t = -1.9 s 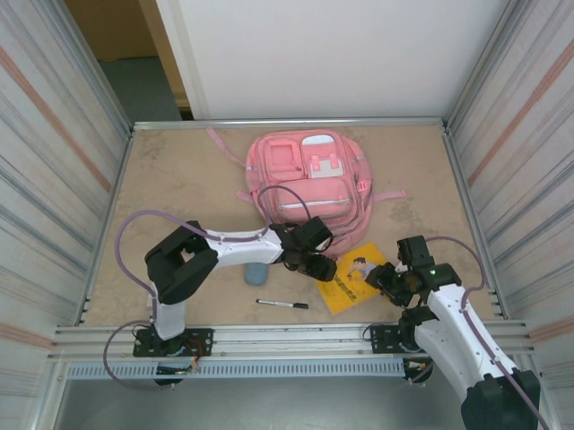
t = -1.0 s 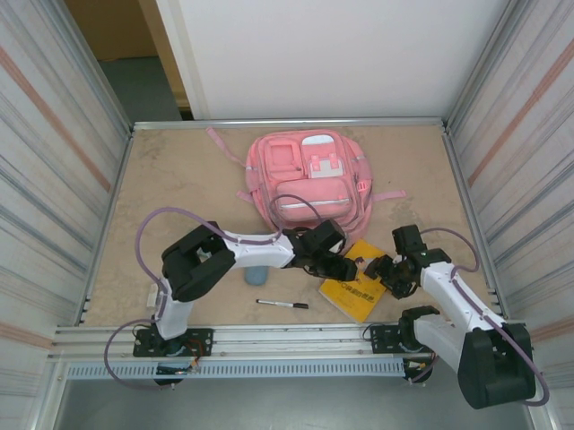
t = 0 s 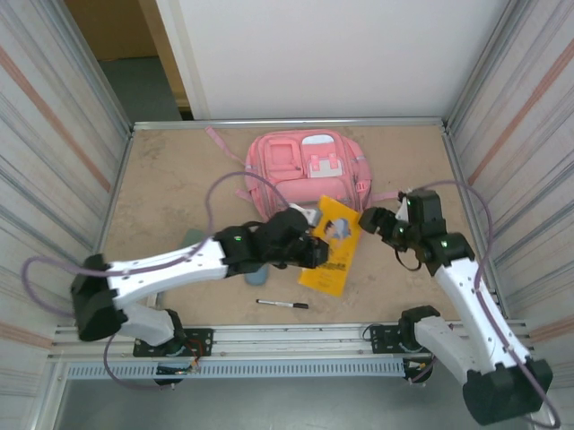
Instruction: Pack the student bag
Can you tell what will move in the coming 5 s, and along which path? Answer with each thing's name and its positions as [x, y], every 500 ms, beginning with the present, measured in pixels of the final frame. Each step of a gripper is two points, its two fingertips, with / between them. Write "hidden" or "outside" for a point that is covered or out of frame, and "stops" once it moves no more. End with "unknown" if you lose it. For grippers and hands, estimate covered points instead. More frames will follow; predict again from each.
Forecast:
yellow book: [330, 245] [242, 254] [241, 266] [263, 264] [290, 257] [304, 244] [302, 231] [299, 229] [300, 226] [299, 226] [293, 224]
robot's left gripper: [325, 249]/[329, 250] [238, 260]/[241, 260] [231, 272]/[234, 272] [255, 272]/[259, 272] [293, 269]/[296, 269] [301, 244]/[303, 243] [297, 229]/[302, 227] [273, 237]/[288, 232] [251, 244]/[269, 240] [278, 208]/[298, 222] [285, 197]/[299, 226]
robot's right gripper: [359, 218]/[376, 229] [338, 207]/[355, 215] [332, 206]/[341, 212] [334, 190]/[334, 190] [330, 156]/[330, 156] [327, 162]/[327, 162] [331, 185]/[331, 185] [332, 192]/[332, 192] [332, 196]/[332, 196] [329, 178]/[329, 178] [327, 178]/[327, 178]

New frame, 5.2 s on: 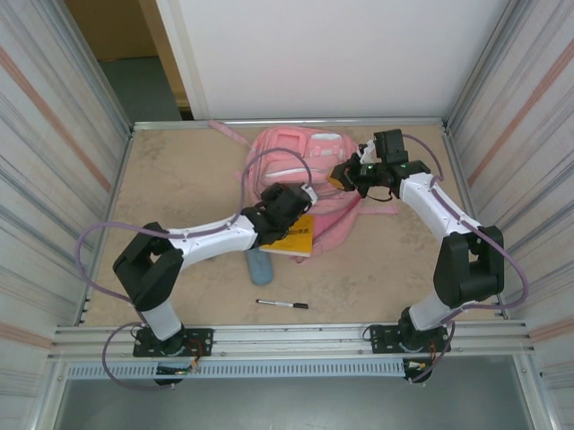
yellow book: [291, 222] [291, 224] [289, 229] [290, 237] [290, 237] [290, 236] [291, 235] [294, 225] [300, 215] [303, 209] [310, 203]
pink backpack: [305, 187] [307, 188] [311, 193] [314, 197] [314, 197] [314, 197] [314, 197] [315, 198] [315, 199] [313, 194] [312, 201]
robot's left gripper: [278, 188]/[289, 203] [283, 190]/[284, 192] [284, 184]/[286, 186] [288, 186]/[289, 188] stops
robot's right gripper: [327, 177]/[327, 178] [344, 186]/[359, 190] [318, 255]/[329, 221] [294, 281]/[292, 249] [294, 271]/[293, 253] [293, 269]/[293, 250] [278, 269]/[282, 244] [283, 251]/[287, 241] [290, 253]/[294, 233] [296, 242]/[299, 232] [297, 227]/[297, 224]

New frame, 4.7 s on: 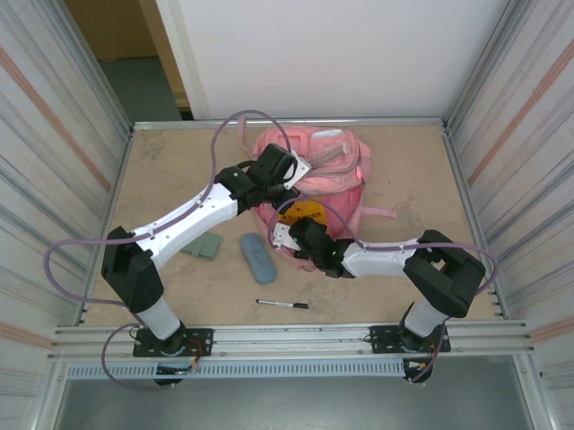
yellow book: [305, 206] [313, 202] [323, 198] [321, 196] [320, 192] [320, 185] [322, 188] [324, 193] [324, 203] hidden hidden
pink backpack: [312, 193] [312, 207] [316, 213] [316, 215] [318, 218] [319, 211] [319, 213] [324, 219] [325, 219] [324, 224] [324, 228]
robot's left gripper: [291, 189]/[293, 191] [290, 191]/[292, 193] [291, 186]/[293, 187] [294, 187]/[296, 188] [296, 189]/[297, 190] [297, 189]/[298, 190] [297, 190]/[299, 192] [307, 191]/[308, 192] [310, 190]/[319, 198] [305, 210]/[318, 224] [293, 206]/[312, 230]
robot's right gripper: [297, 231]/[298, 227] [304, 219]/[305, 216] [318, 219]/[319, 215] [315, 214]/[315, 211] [322, 208]/[322, 205] [311, 204]/[310, 201] [318, 216]/[317, 203] [319, 233]/[321, 208] [305, 271]/[306, 234] [310, 286]/[308, 249] [322, 286]/[322, 246]

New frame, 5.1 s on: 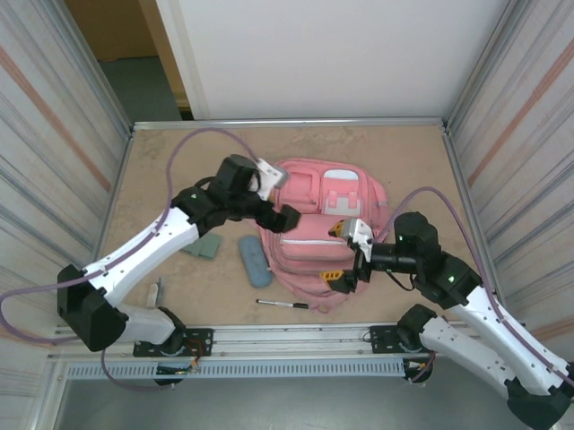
pink backpack: [324, 229] [324, 229] [324, 227] [323, 216] [322, 205] [319, 194] [314, 189] [315, 190] [315, 189] [314, 187] [312, 185]
robot's left gripper: [275, 198]/[299, 214] [257, 201]/[281, 200] [271, 212]/[280, 212] [274, 238]/[292, 236] [265, 227]/[282, 223] [277, 223]/[278, 223] [290, 230]/[290, 230] [293, 227]/[293, 227] [293, 224]/[293, 224] [283, 218]/[283, 218] [261, 202]/[261, 202]
robot's right gripper: [319, 273]/[327, 236] [336, 240]/[363, 247] [350, 244]/[356, 247] [361, 190]/[372, 196] [318, 243]/[334, 242] [326, 241]/[337, 241] [319, 236]/[335, 232] [303, 251]/[318, 245] [303, 237]/[308, 236] [314, 237]/[315, 237] [331, 242]/[333, 242]

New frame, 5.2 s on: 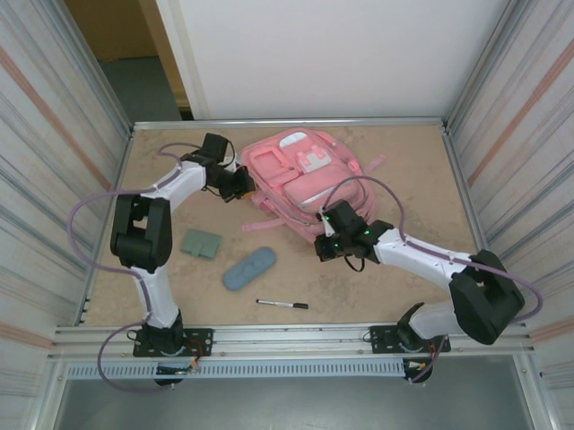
pink backpack: [310, 184] [306, 187] [304, 189] [302, 187] [321, 182] [323, 184] [323, 185] [326, 178] [327, 178] [325, 185] [324, 186]
robot's left gripper: [256, 190]/[256, 190] [247, 213]/[259, 205] [268, 224]/[279, 217] [266, 213]/[267, 212] [267, 188]/[275, 185] [252, 221]/[266, 214] [272, 220]/[273, 220] [265, 192]/[265, 192] [253, 169]/[264, 166] [260, 217]/[276, 213] [269, 215]/[269, 215]
robot's right gripper: [316, 248]/[317, 248] [287, 246]/[288, 246] [278, 251]/[279, 250] [311, 244]/[312, 243] [319, 245]/[320, 244] [282, 245]/[283, 245] [286, 249]/[287, 249] [340, 236]/[341, 236] [317, 239]/[318, 239] [300, 244]/[301, 244] [302, 246]/[303, 246]

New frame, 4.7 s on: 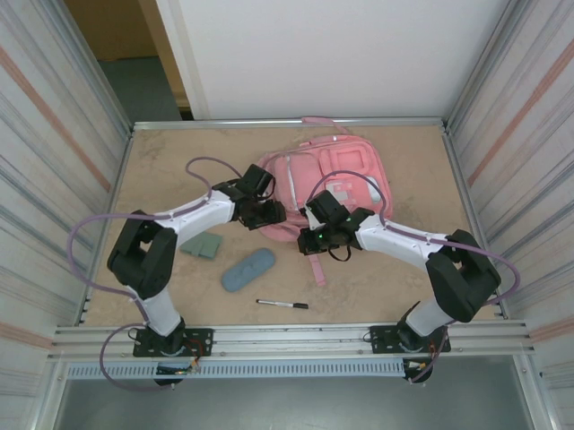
pink backpack: [324, 188] [324, 185] [327, 183] [332, 188] [330, 191] [333, 192] [340, 194] [348, 197] stops
robot's left gripper: [267, 220]/[282, 216] [269, 211]/[269, 211] [277, 208]/[277, 208] [287, 226]/[287, 226] [287, 229]/[287, 229] [287, 229]/[287, 229] [290, 230]/[290, 230] [303, 233]/[303, 233] [293, 232]/[300, 230] [297, 236]/[307, 235] [302, 242]/[314, 243]
robot's right gripper: [298, 247]/[299, 247] [321, 249]/[322, 249] [335, 246]/[342, 246] [342, 230]/[357, 231] [337, 233]/[345, 233] [335, 231]/[340, 230] [338, 226]/[338, 226] [325, 238]/[325, 238] [305, 239]/[308, 239] [315, 225]/[326, 225] [338, 222]/[351, 224]

